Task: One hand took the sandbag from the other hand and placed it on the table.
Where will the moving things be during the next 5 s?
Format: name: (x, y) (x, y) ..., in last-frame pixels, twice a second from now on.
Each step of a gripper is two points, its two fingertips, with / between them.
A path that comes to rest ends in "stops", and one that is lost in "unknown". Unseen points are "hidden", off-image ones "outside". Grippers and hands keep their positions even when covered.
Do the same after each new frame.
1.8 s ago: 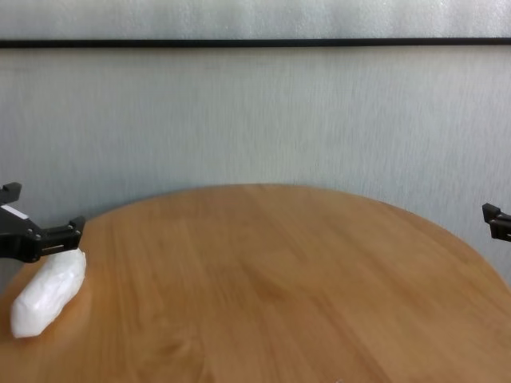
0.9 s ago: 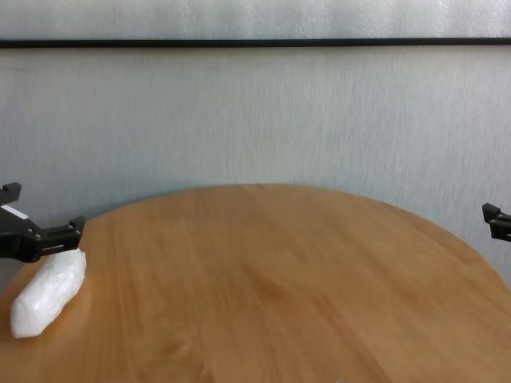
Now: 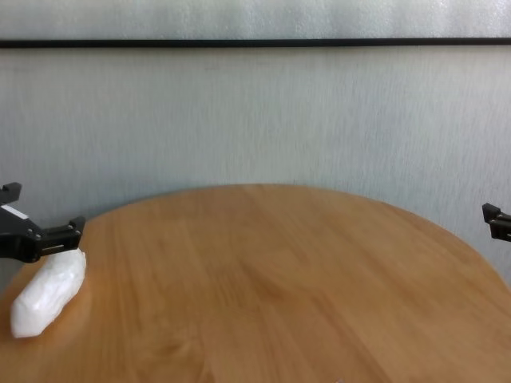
robot's left gripper: (24, 177)/(84, 208) (24, 177)/(84, 208) (24, 177)/(84, 208) (24, 177)/(84, 208) (29, 183)/(88, 212) (34, 194)/(94, 219) (37, 203)/(97, 224) (42, 229)/(101, 245) (29, 246)/(88, 264) (19, 251)/(78, 269) (17, 254)/(76, 273)

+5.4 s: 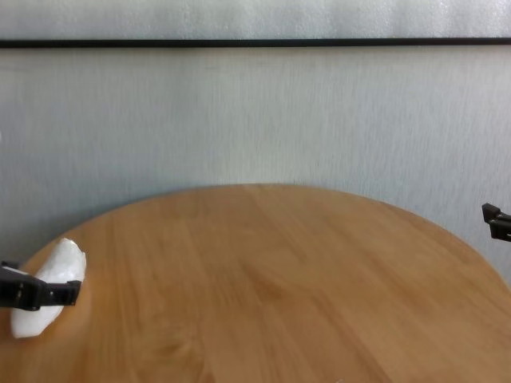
robot's left gripper: (22, 262)/(80, 280) (26, 276)/(83, 293) (28, 283)/(85, 298) (25, 287)/(83, 301) (24, 288)/(81, 302) (30, 288)/(77, 300) (38, 290)/(69, 298) (41, 291)/(65, 297) stops

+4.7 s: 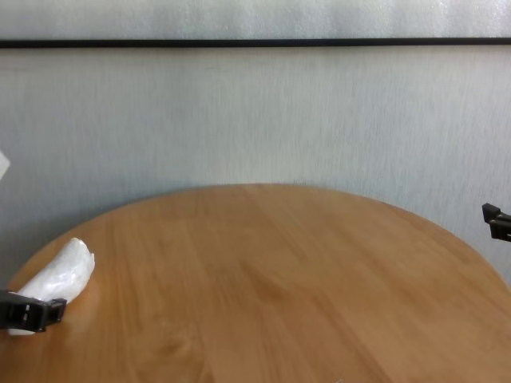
white sandbag: (52, 286) (52, 286) (52, 286) (47, 280) (59, 262) (89, 234) (113, 211) (122, 201) (140, 182) (168, 164) (203, 154)
robot's left gripper: (42, 291)/(63, 296) (42, 291)/(63, 296) (42, 291)/(63, 297) (37, 286)/(58, 292) (48, 265)/(68, 271) (81, 236)/(101, 243) (104, 214)/(124, 222) (113, 203)/(132, 210) (130, 185)/(149, 191) (157, 168)/(177, 174) (193, 156)/(213, 162)

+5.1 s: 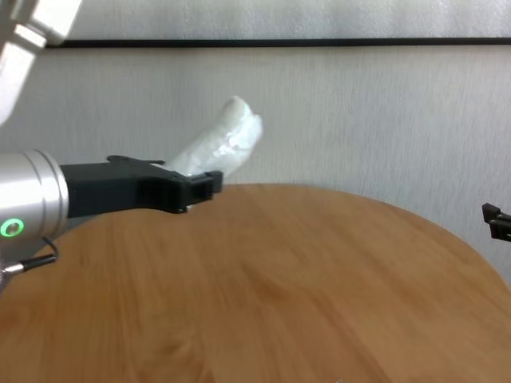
white sandbag: (210, 152) (250, 132) (275, 122) (301, 112) (317, 113) (319, 112) (311, 116) stops
robot's left gripper: (201, 154)/(221, 160) (238, 137)/(259, 143) (266, 124)/(288, 131) (286, 117)/(309, 123) (298, 116)/(322, 122) (300, 118)/(324, 124) stops

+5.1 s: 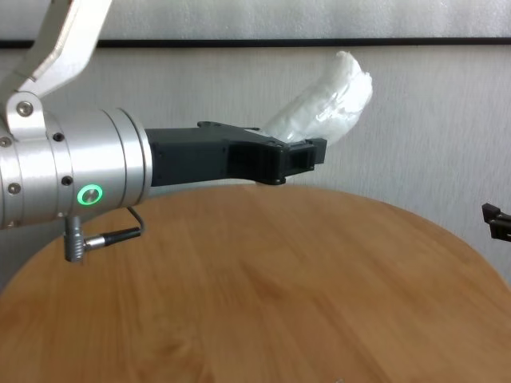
robot's right gripper: (482, 209)/outside (482, 204)/outside (477, 178)/outside (464, 151)/outside (452, 137)/outside (434, 115)/(489, 111) (415, 85)/(460, 107) (397, 70)/(433, 108) (383, 61)/(414, 107) (370, 56)/(397, 108) (352, 55)/(378, 111)

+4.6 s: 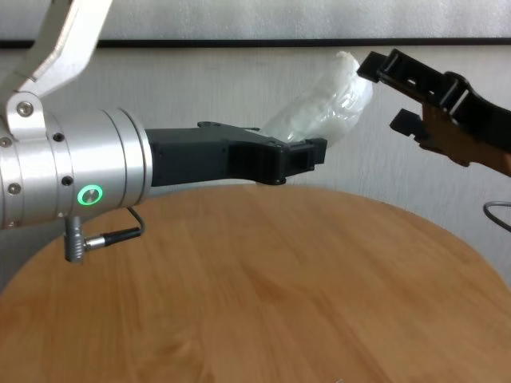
robot's right gripper: (368, 56)/(395, 109) (351, 56)/(376, 112) (333, 59)/(358, 116) (319, 60)/(344, 117) (314, 58)/(339, 115) (315, 61)/(337, 111) (317, 67)/(334, 105) stops

